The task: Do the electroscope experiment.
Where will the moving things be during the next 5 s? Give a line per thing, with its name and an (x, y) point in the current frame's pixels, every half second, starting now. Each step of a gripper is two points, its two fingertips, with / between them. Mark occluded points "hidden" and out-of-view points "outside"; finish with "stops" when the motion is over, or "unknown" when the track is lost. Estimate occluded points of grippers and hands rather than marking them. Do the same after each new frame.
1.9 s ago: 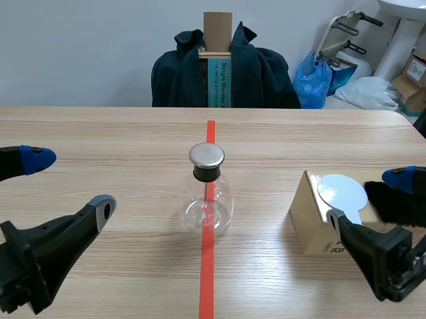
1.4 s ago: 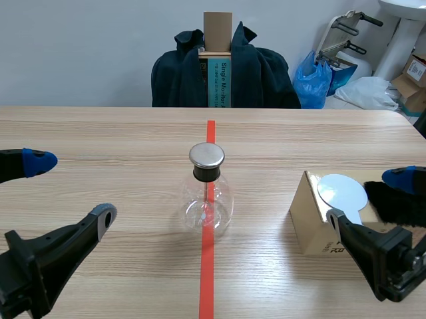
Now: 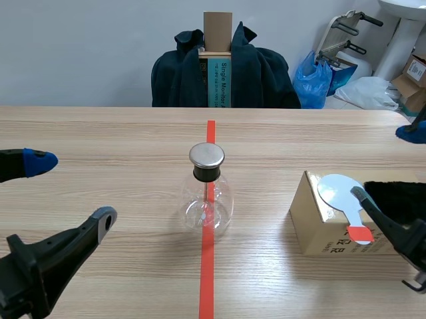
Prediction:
white round paddle with red-taped handle: (345, 201) (345, 201) (345, 201) (345, 201) (345, 201) (345, 201) (346, 200) (346, 199) (346, 197) (345, 196) (366, 149)
robot's right gripper: (357, 193)/(397, 142) (380, 198)/(416, 139) (397, 277)/(419, 224) (367, 273)/(392, 217) (352, 270)/(380, 217) (347, 252)/(377, 202) (345, 242)/(374, 192) (348, 234)/(366, 203) (355, 223)/(359, 216) (354, 220)/(355, 219) (373, 183)/(373, 183)

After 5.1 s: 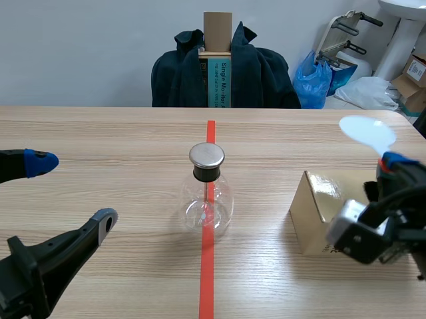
robot's left gripper: (50, 163)/(104, 207) (50, 163)/(104, 207) (51, 165)/(105, 212) (52, 177)/(104, 225) (51, 180)/(100, 232) (55, 184)/(94, 226) (72, 184)/(72, 184) (89, 201)/(89, 201) (112, 204)/(112, 204) (147, 215)/(147, 215) (146, 208)/(146, 208)
robot's right gripper: (386, 157)/(387, 157) outside outside outside outside outside outside outside outside outside (424, 4)/(425, 2)

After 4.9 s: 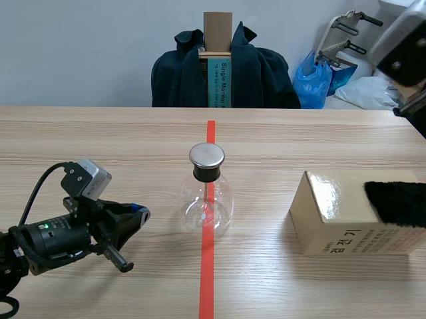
white round paddle with red-taped handle: hidden (324, 24) (271, 60) (256, 102) (242, 121) (227, 134) (220, 139) (220, 140) (254, 131) (261, 131) (230, 144)
robot's left gripper: (144, 211)/(144, 211) (160, 209)/(160, 209) (164, 206)/(164, 206) stops
robot's right gripper: outside (363, 23)/(364, 22) (280, 78)/(280, 77) (268, 121)/(268, 120) (263, 149)/(263, 148) (248, 154)/(248, 153) (229, 166)/(229, 165) (240, 160)/(240, 160) (274, 147)/(274, 146) (274, 150)/(275, 149) (242, 165)/(242, 164)

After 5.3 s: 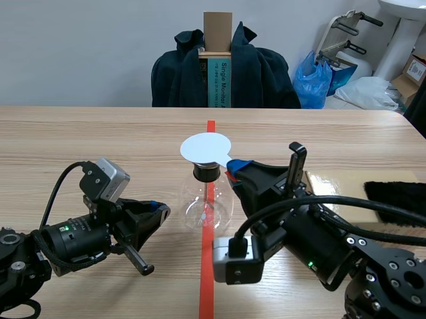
white round paddle with red-taped handle: (210, 152) (220, 146) (258, 132) hidden hidden hidden hidden hidden hidden hidden hidden
robot's left gripper: (164, 208)/(164, 208) (164, 208)/(164, 208) (164, 208)/(164, 208) (164, 208)/(164, 208) (164, 208)/(164, 208) (164, 208)/(164, 208) (164, 208)/(164, 208) (164, 208)/(164, 208) (159, 206)/(159, 206) (113, 191)/(113, 191) (21, 125)/(42, 143)
robot's right gripper: (230, 172)/(230, 172) (236, 166)/(236, 165) (271, 150)/(272, 150) (306, 95)/(307, 94) outside outside outside outside outside outside outside

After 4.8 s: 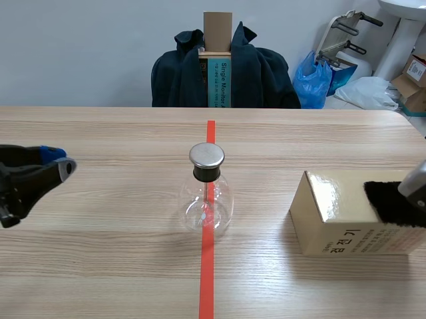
white round paddle with red-taped handle: hidden (424, 174) (424, 188) (423, 201) (419, 212) (402, 211) (386, 210) (380, 209) (387, 208) (409, 208) (419, 208)
robot's left gripper: (61, 154)/(69, 161) outside/(22, 173) (4, 186)/(26, 252) outside/(26, 236) outside/(27, 239) stops
robot's right gripper: outside outside outside outside outside (420, 245)/(420, 244) (423, 246)/(423, 246) outside (425, 242)/(425, 241) (396, 240)/(396, 240) (385, 241)/(385, 241)

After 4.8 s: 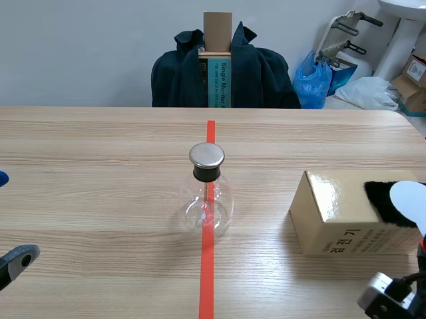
white round paddle with red-taped handle: (417, 208) (421, 207) (425, 206) (420, 207) (404, 208) (416, 177) hidden hidden hidden hidden hidden
robot's left gripper: outside/(28, 241) outside/(28, 241) outside/(28, 241) outside/(28, 241) outside/(28, 241) outside/(28, 241) outside/(28, 241) (11, 205)/(19, 220) (57, 198)/(57, 198) (114, 218)/(114, 218) (144, 218)/(144, 218)
robot's right gripper: outside outside (415, 238)/(415, 238) (403, 241)/(403, 241) (415, 242)/(415, 241) outside outside outside outside outside outside

